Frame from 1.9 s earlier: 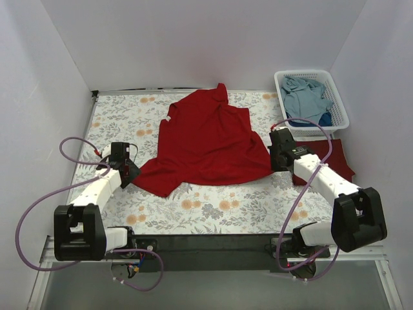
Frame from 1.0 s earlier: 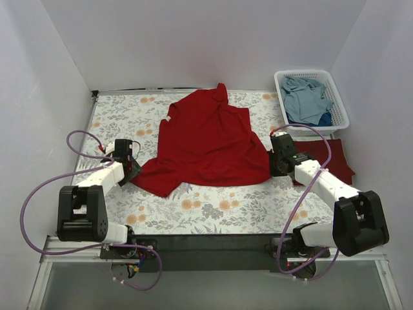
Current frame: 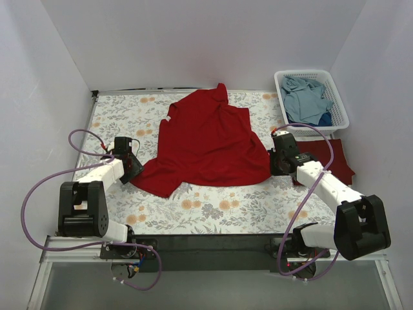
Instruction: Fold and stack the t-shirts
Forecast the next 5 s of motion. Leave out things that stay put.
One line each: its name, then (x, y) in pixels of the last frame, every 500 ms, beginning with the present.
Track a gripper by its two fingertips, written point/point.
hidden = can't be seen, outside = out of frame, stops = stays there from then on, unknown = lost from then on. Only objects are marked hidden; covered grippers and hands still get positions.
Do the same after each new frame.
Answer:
red t-shirt: (205, 146) (205, 146) (205, 146) (205, 145) (184, 147) (162, 149) (179, 163) (203, 175) (208, 167) stops
robot's left gripper: (130, 179)/(139, 173) (128, 185)/(137, 178) (129, 182)/(137, 176) (130, 171)/(131, 171) (76, 69)/(77, 67) outside (107, 61)/(108, 60) (144, 115)/(145, 114) (146, 126)/(147, 126) (142, 126)/(143, 125) (147, 141)/(148, 140)
robot's right gripper: (274, 171)/(274, 171) (272, 170)/(272, 170) (270, 172)/(270, 172) (269, 167)/(269, 167) (276, 85)/(276, 85) (312, 82)/(312, 82) (278, 95)/(278, 95) (280, 122)/(280, 122) (279, 121)/(279, 121) (283, 127)/(283, 127) (277, 134)/(279, 134)

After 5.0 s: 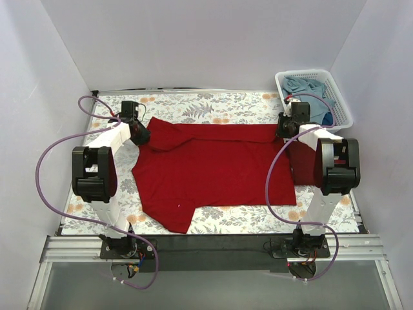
red t-shirt: (208, 169) (208, 169) (208, 170) (208, 170) (208, 170) (208, 170) (201, 172) (197, 174) stops
robot's left gripper: (147, 141)/(148, 140) (148, 138)/(149, 138) (152, 150)/(153, 149) (150, 157)/(151, 156) (141, 156)/(149, 147) (141, 164)/(145, 159) (130, 174)/(133, 170) (120, 185)/(124, 178) (125, 169)/(132, 159) (130, 169)/(139, 160) (129, 173)/(140, 163)
robot's right gripper: (277, 134)/(279, 134) (275, 132)/(285, 133) (269, 134)/(281, 135) (258, 145)/(269, 145) (255, 146)/(265, 145) (246, 161)/(254, 160) (246, 169)/(253, 168) (251, 174)/(260, 173) (259, 141)/(266, 141) (263, 141)/(269, 142) (229, 146)/(234, 145)

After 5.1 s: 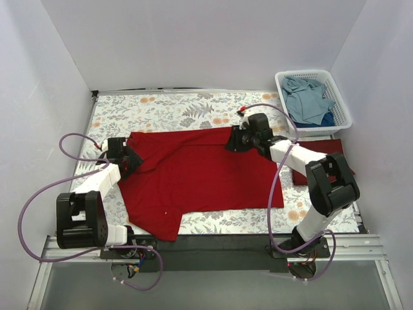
robot's left gripper: (129, 173)/(139, 163) (136, 165)/(140, 161) (142, 140)/(143, 139) (135, 165)/(142, 159) (131, 166)/(138, 160) (133, 170)/(138, 166) (136, 171)/(138, 169) (137, 155)/(138, 154) (142, 135)/(143, 134) (146, 137)/(147, 136) (141, 146)/(142, 145)
robot's right gripper: (225, 147)/(230, 146) (193, 156)/(197, 154) (176, 156)/(180, 153) (177, 165)/(181, 162) (180, 168)/(183, 165) (180, 169)/(184, 166) (180, 169)/(183, 166) (175, 161)/(178, 158) (167, 157)/(170, 154) (163, 155)/(167, 151) (173, 157)/(178, 153)

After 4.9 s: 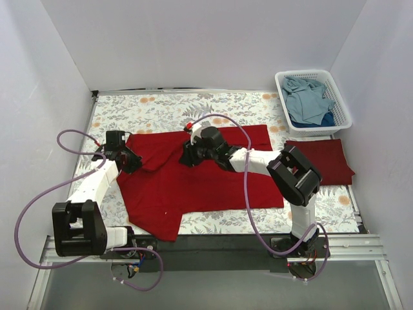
robot's left gripper: (140, 166)/(141, 164) (131, 171)/(139, 160) (130, 145)/(136, 139) (128, 138)/(129, 137) (126, 131)/(128, 130) (119, 132)/(127, 125) (151, 149)/(162, 146) (155, 160)/(165, 160) (155, 158)/(164, 159) (145, 148)/(154, 149) (136, 138)/(146, 138)
robot's right gripper: (179, 160)/(184, 157) (221, 136)/(227, 134) (245, 137)/(251, 137) (251, 137)/(257, 138) (253, 137)/(259, 138) (252, 138)/(259, 138) (239, 161)/(245, 160) (221, 172)/(230, 170) stops

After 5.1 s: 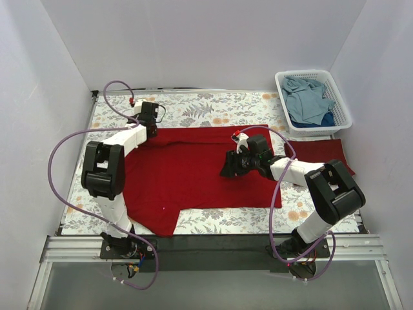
robot's left gripper: (137, 136)/(146, 134) (151, 149)/(159, 143) (153, 155)/(160, 150) (152, 154)/(158, 149) (155, 145)/(157, 143) (156, 144)/(157, 144) (158, 154)/(159, 153) (151, 158)/(159, 152) (134, 170)/(140, 165) stops
robot's right gripper: (220, 173)/(229, 170) (219, 173)/(232, 169) (221, 171)/(233, 167) (221, 171)/(233, 167) (221, 172)/(233, 168) (221, 172)/(233, 168) (221, 173)/(232, 169) (214, 170)/(223, 167) (182, 153)/(188, 153) (173, 157)/(178, 158) (173, 158)/(175, 159)

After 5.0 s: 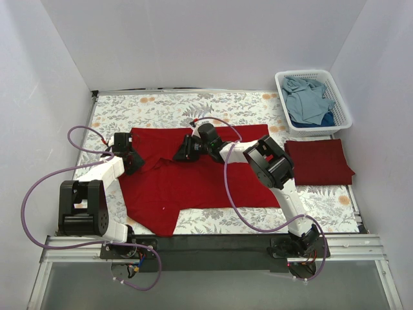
red t-shirt: (196, 172) (196, 172) (196, 172) (196, 172) (196, 172) (196, 172) (195, 172) (195, 168) (194, 156) stops
robot's left gripper: (135, 169)/(141, 165) (137, 171)/(142, 167) (138, 169)/(139, 168) (135, 168)/(136, 167) (135, 174)/(139, 171) (131, 142)/(136, 138) (135, 144)/(138, 142) (133, 139)/(136, 136) (130, 131)/(137, 124) (124, 176)/(128, 172) (133, 187)/(139, 180)
robot's right gripper: (173, 158)/(176, 159) (174, 159)/(174, 159) (175, 159)/(175, 159) (177, 156)/(177, 156) (179, 159)/(182, 160) (224, 128)/(230, 128) (249, 135)/(256, 136) (251, 126)/(257, 128) (257, 119)/(263, 120) (254, 158)/(261, 158) (255, 179)/(262, 178)

